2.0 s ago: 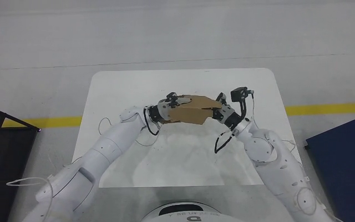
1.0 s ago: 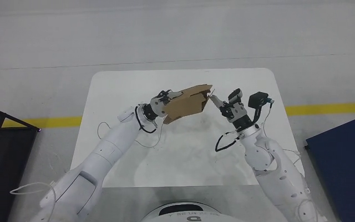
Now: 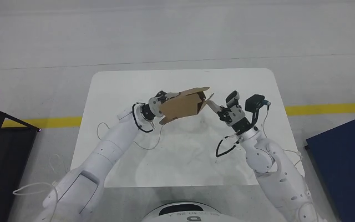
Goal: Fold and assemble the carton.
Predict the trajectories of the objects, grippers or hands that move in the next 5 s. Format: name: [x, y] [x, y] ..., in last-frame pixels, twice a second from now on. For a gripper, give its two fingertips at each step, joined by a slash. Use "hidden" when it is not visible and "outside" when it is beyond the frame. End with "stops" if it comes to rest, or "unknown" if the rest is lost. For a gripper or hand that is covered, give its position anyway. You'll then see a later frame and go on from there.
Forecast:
brown cardboard carton: [183, 105] [186, 101] [188, 102] [190, 106] [191, 106] [191, 109] [194, 112] [195, 113] [190, 112] [186, 110] [184, 109]
robot's left gripper: [182, 94]/[182, 94] [184, 85]/[183, 85] [188, 89]/[187, 89] [194, 98]/[194, 98] [190, 95]/[190, 95] [191, 97]/[191, 96] [196, 103]/[196, 103] [196, 105]/[195, 105] [188, 99]/[187, 99] [186, 102]/[186, 101] [188, 97]/[188, 97]
robot's right gripper: [207, 103]/[229, 92] [230, 90]/[248, 86] [215, 103]/[235, 91] [210, 110]/[230, 94] [221, 95]/[240, 87] [218, 111]/[228, 91] [214, 110]/[228, 91] [216, 95]/[234, 90] [237, 88]/[253, 87] [223, 105]/[243, 94] [204, 114]/[228, 100]

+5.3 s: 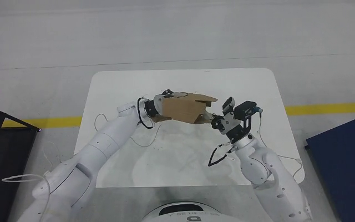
brown cardboard carton: [184, 108] [185, 108] [184, 104] [183, 99] [186, 94] [184, 92] [183, 93] [184, 94] [187, 94] [188, 96] [187, 99]
robot's left gripper: [189, 95]/[189, 95] [192, 96]/[192, 96] [190, 91]/[190, 91] [188, 86]/[188, 86] [184, 81]/[184, 81] [185, 80]/[185, 79] [186, 80]/[186, 80] [189, 81]/[189, 81] [187, 81]/[187, 81] [190, 87]/[190, 87] [191, 91]/[191, 90]
robot's right gripper: [198, 111]/[225, 98] [193, 104]/[222, 94] [192, 97]/[225, 88] [199, 96]/[233, 87] [225, 82]/[254, 83] [203, 90]/[235, 83] [186, 101]/[220, 90] [191, 96]/[223, 87] [212, 89]/[237, 84] [230, 89]/[245, 87] [223, 94]/[240, 89]

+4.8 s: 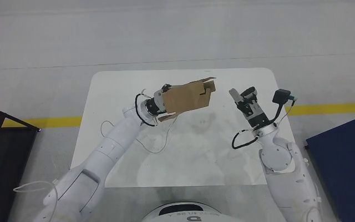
brown cardboard carton: [186, 97] [189, 102] [191, 104] [192, 108] [192, 109] [192, 108] [193, 111] [193, 112] [195, 115] [194, 114] [192, 113]
robot's left gripper: [188, 86]/[188, 86] [191, 91]/[191, 90] [194, 93]/[194, 93] [196, 96]/[195, 96] [197, 99]/[197, 99] [196, 97]/[195, 97] [197, 100]/[197, 99] [198, 101]/[197, 101] [200, 105]/[200, 104] stops
robot's right gripper: [230, 91]/[245, 87] [220, 101]/[236, 91] [222, 97]/[238, 90] [216, 106]/[231, 95] [211, 108]/[226, 97] [226, 103]/[233, 94] [213, 105]/[225, 96] [215, 106]/[228, 96] [219, 120]/[232, 99] [207, 117]/[225, 99] [209, 115]/[225, 99]

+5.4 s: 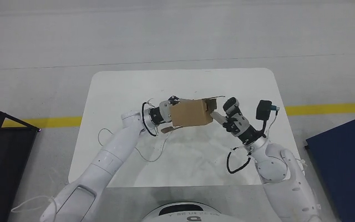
brown cardboard carton: [191, 113] [188, 113] [184, 113] [181, 114] [182, 116] [179, 113] [179, 113] stops
robot's left gripper: [196, 101]/[196, 101] [188, 101]/[188, 101] [187, 105]/[187, 105] [185, 104]/[185, 104] [187, 107]/[187, 107] [185, 105]/[185, 104] [184, 103]/[184, 103] [186, 104]/[186, 103] stops
robot's right gripper: [212, 115]/[226, 99] [251, 99]/[227, 97] [228, 95]/[210, 102] [221, 99]/[204, 109] [208, 103]/[199, 110] [200, 109]/[197, 112] [206, 109]/[203, 114] [203, 117]/[204, 120] [218, 108]/[213, 114] [205, 114]/[206, 119] [207, 110]/[207, 117]

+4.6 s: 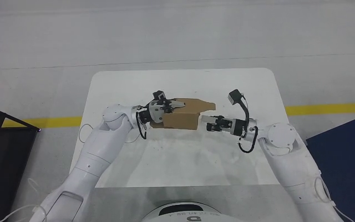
brown cardboard carton: [182, 113] [182, 113] [182, 114] [178, 112] [178, 110] [181, 111] [184, 113] [183, 112] [181, 110] [179, 109] [188, 131]
robot's left gripper: [187, 105]/[187, 105] [187, 106]/[187, 105] [189, 106]/[189, 106] [186, 105]/[186, 105] [187, 101]/[187, 101] [189, 102]/[189, 102] [192, 104]/[192, 104] [188, 101]/[188, 100] [186, 99]/[186, 99] [175, 93]/[175, 93] [189, 114]/[189, 114]
robot's right gripper: [202, 118]/[205, 122] [218, 104]/[213, 113] [208, 109]/[208, 117] [200, 113]/[203, 121] [200, 113]/[202, 121] [199, 114]/[200, 122] [196, 114]/[199, 122] [201, 111]/[202, 119] [237, 101]/[222, 107] [255, 100]/[230, 104] [257, 101]/[231, 104]

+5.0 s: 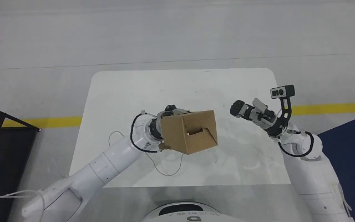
brown cardboard carton: [189, 132] [183, 128] [183, 128] [177, 125] [167, 116] [177, 119] [180, 120] [180, 120] [180, 120] [179, 119] [178, 117]
robot's left gripper: [190, 114]/[190, 113] [183, 111]/[182, 110] [183, 111]/[182, 110] [198, 115]/[198, 115] [172, 117]/[172, 117] [177, 116]/[192, 121] [162, 100]/[195, 103] [144, 151]/[172, 154] [149, 141]/[175, 136] [149, 139]/[173, 136] [150, 124]/[169, 117]
robot's right gripper: [257, 100]/[231, 104] [257, 101]/[231, 104] [257, 101]/[231, 104] [257, 101]/[231, 104] [257, 101]/[231, 104] [257, 101]/[231, 104] [257, 101]/[231, 104] [218, 104]/[211, 106] [198, 111]/[199, 109] [197, 107]/[200, 105] [192, 112]/[195, 111]

